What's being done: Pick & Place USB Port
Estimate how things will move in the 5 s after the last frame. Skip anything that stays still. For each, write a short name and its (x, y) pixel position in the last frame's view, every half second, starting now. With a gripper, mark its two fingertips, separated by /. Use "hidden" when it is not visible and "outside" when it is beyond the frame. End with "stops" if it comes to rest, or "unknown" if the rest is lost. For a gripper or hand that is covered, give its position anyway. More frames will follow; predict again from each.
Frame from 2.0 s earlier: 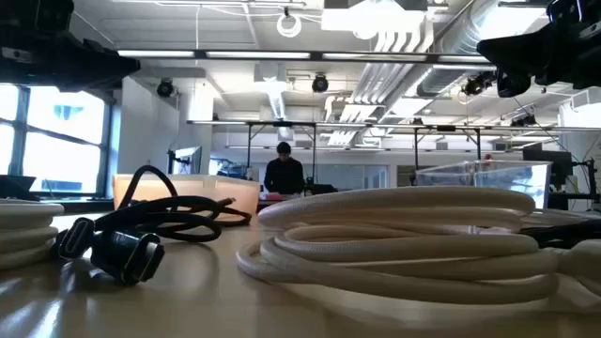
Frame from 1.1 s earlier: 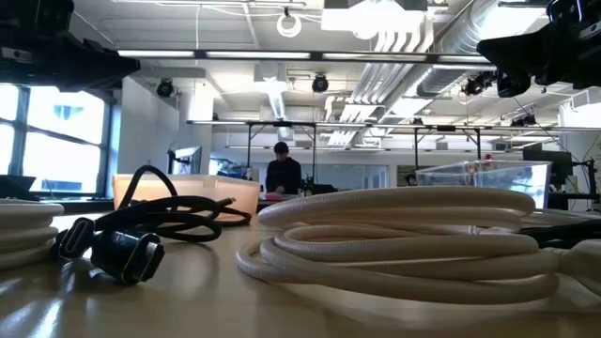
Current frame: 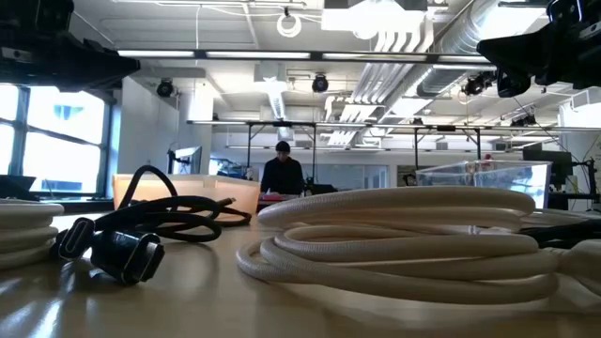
thin white coiled cable: (552, 220) (552, 220) (552, 220) (552, 220) (552, 220) (552, 220) (552, 220) (552, 220) (552, 220) (552, 220) (534, 209)
robot's right gripper: (478, 47)/(478, 47) (478, 48)/(478, 48) (475, 54)/(475, 54) (477, 17)/(477, 17) (421, 22)/(421, 22) (382, 35)/(381, 35) (441, 90)/(445, 93) (512, 158)/(514, 158) (559, 226)/(561, 221) (562, 241)/(562, 240) (521, 219)/(521, 219)

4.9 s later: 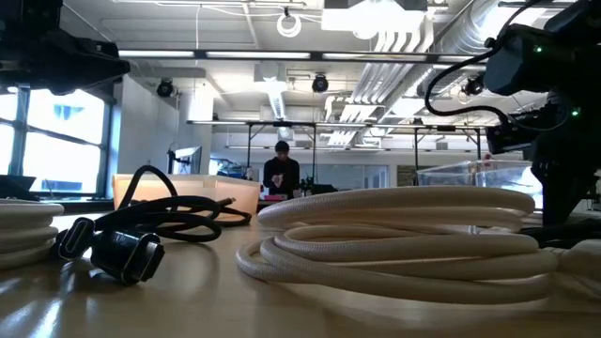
thin white coiled cable: (549, 220) (471, 166) (385, 47) (338, 5) (288, 3) (238, 1) (217, 3) (215, 8) (210, 23) (201, 52) (192, 81)
robot's left gripper: (127, 69)/(125, 69) (142, 34)/(132, 34) outside outside outside outside outside outside outside (180, 74)/(178, 75) (170, 84)/(170, 86)
robot's right gripper: (543, 232)/(543, 232) (460, 159)/(460, 161) outside/(397, 1) outside outside outside outside outside (245, 24)/(244, 48) (278, 84)/(288, 77) (280, 84)/(292, 79)

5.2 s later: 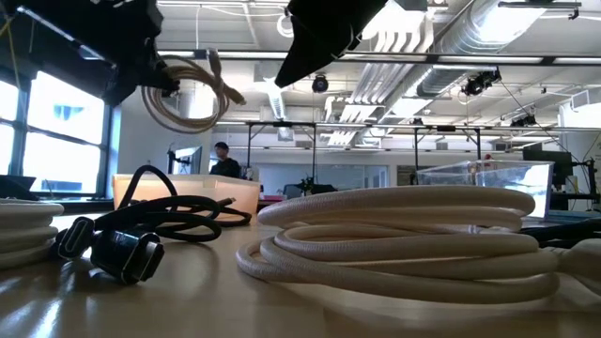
thin white coiled cable: (188, 93) (199, 130) (207, 167) (211, 170) (216, 175) (222, 176) (226, 176) hidden hidden hidden hidden
robot's left gripper: (180, 82)/(180, 85) (203, 128)/(202, 129) (206, 155)/(205, 156) (209, 158)/(208, 158) (214, 171)/(213, 171) (216, 170)/(214, 170) (229, 166)/(225, 168) (229, 158)/(226, 160) (232, 154)/(230, 157) (232, 141)/(230, 145) (225, 88)/(220, 86)
robot's right gripper: (279, 84)/(292, 79) (279, 84)/(292, 79) (281, 87)/(293, 81) (279, 87)/(291, 83) (278, 87)/(290, 85) (281, 89)/(291, 87) (280, 89)/(290, 88) (280, 89)/(290, 88) (282, 94)/(291, 92) (284, 99)/(293, 96) (310, 117)/(314, 106)

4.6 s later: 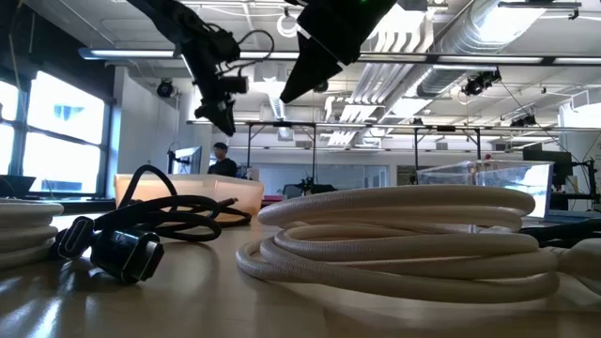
pale pink coiled cable: hidden hidden hidden hidden hidden hidden hidden (352, 182) (343, 138) (338, 111) (337, 109)
robot's left gripper: (231, 132)/(229, 135) (217, 71)/(211, 66) (191, 70)/(177, 61) (186, 89)/(169, 82) (194, 89)/(179, 83) (204, 98)/(190, 95) (233, 96)/(223, 95) (239, 120)/(226, 122) (271, 94)/(258, 100) (282, 80)/(250, 90) (293, 74)/(259, 94)
robot's right gripper: (285, 100)/(293, 95) (324, 125)/(327, 113) (406, 151)/(391, 148) (372, 171)/(356, 165) (368, 194)/(356, 186) (371, 228)/(363, 215) (356, 223)/(356, 222) (334, 140)/(333, 142) (336, 82)/(334, 85) (339, 81)/(337, 84) (339, 76)/(337, 79)

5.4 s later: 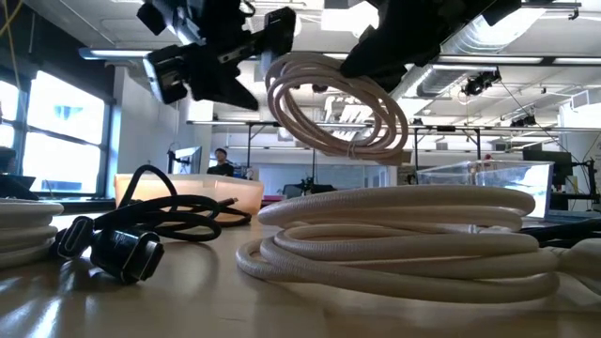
pale pink coiled cable: (337, 107) (338, 113) (338, 120) (320, 120) (283, 113) (220, 96) (206, 131) (212, 162) (209, 175) (206, 180) (206, 183)
robot's left gripper: (296, 88)/(258, 108) (310, 97)/(287, 110) (301, 103)/(298, 105) (304, 109)/(304, 109) (265, 100)/(264, 101) (202, 71)/(201, 72) (197, 121)/(197, 121) (211, 147)/(210, 147) (204, 159)/(199, 164) (203, 162)/(195, 169) (205, 161)/(195, 170)
robot's right gripper: (339, 73)/(337, 77) (341, 77)/(339, 80) (340, 82)/(338, 85) (333, 74)/(325, 90) (351, 46)/(348, 59) (360, 63)/(360, 72) (364, 67)/(364, 77) (368, 68)/(367, 77) (370, 70)/(369, 80) stops

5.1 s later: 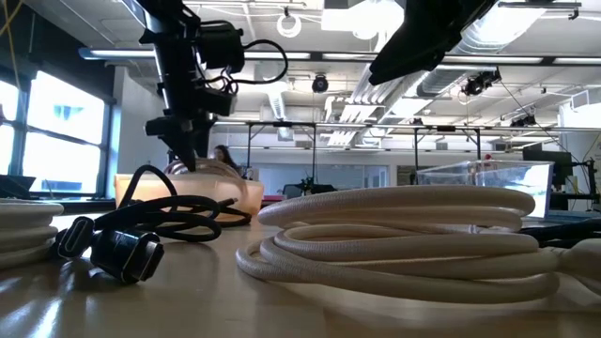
black coiled cable: (560, 235) (560, 235) (560, 235) (560, 235) (560, 235) (560, 235) (542, 223) (453, 161) (439, 87) (478, 146) (502, 181)
robot's left gripper: (203, 160)/(191, 169) (187, 137)/(174, 145) (186, 61)/(169, 62) (148, 50)/(116, 49) (150, 65)/(116, 67) (157, 62)/(126, 67) (157, 63)/(126, 67) (161, 58)/(132, 62) (172, 52)/(153, 60) (173, 52)/(154, 61) (173, 57)/(152, 67)
robot's right gripper: (371, 71)/(370, 81) (374, 75)/(373, 84) (429, 98)/(420, 112) (483, 102)/(462, 119) (495, 159)/(468, 167) (554, 246)/(519, 236) (528, 257)/(525, 256) (441, 154)/(441, 153) (448, 84)/(448, 84) (480, 116)/(483, 115) (477, 121)/(490, 113)

